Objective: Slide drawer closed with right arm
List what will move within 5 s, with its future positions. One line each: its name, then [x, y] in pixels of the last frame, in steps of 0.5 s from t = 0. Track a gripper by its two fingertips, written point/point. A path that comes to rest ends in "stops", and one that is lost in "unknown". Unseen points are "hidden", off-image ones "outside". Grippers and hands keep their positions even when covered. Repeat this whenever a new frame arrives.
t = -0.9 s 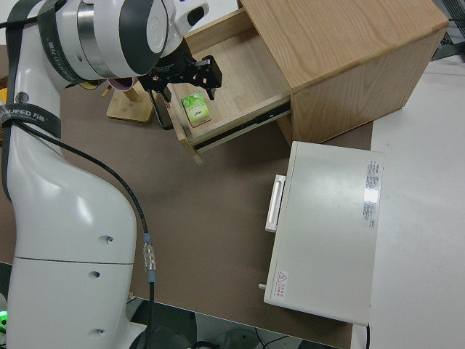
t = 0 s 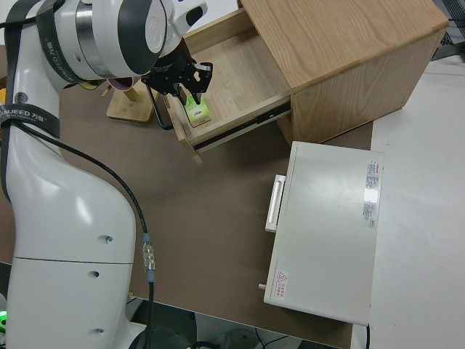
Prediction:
wooden drawer with black handle: [221, 84] [221, 84] [221, 84] [221, 84] [222, 84] [224, 83] [227, 81] [241, 75] [257, 68] [273, 61] [289, 53]
small green box: [195, 108] [195, 108] [195, 108] [196, 108] [197, 108] [199, 107] [202, 105] [216, 99] [233, 92] [249, 84] [262, 79]
black robot gripper: [184, 104]/[198, 103] [160, 109]/[171, 107] [136, 113]/[143, 111] [114, 118]/[118, 115] [130, 120]/[134, 118] [145, 122]/[149, 120] [160, 123]/[165, 121] [174, 117]/[178, 115] [191, 111]/[196, 109] [208, 106]/[213, 104] [226, 101]/[231, 99]

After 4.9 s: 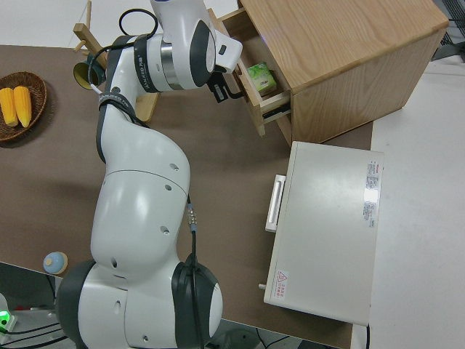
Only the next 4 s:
wooden drawer with black handle: [285, 55] [302, 48] [313, 43] stops
black robot gripper: [221, 102]/[225, 100] [242, 98]/[246, 96] [255, 95]/[259, 93] [256, 95]/[261, 93] [246, 96]/[250, 94] [216, 98]/[222, 95] [198, 98]/[209, 97] [190, 95]/[209, 98] [182, 93]/[210, 99]

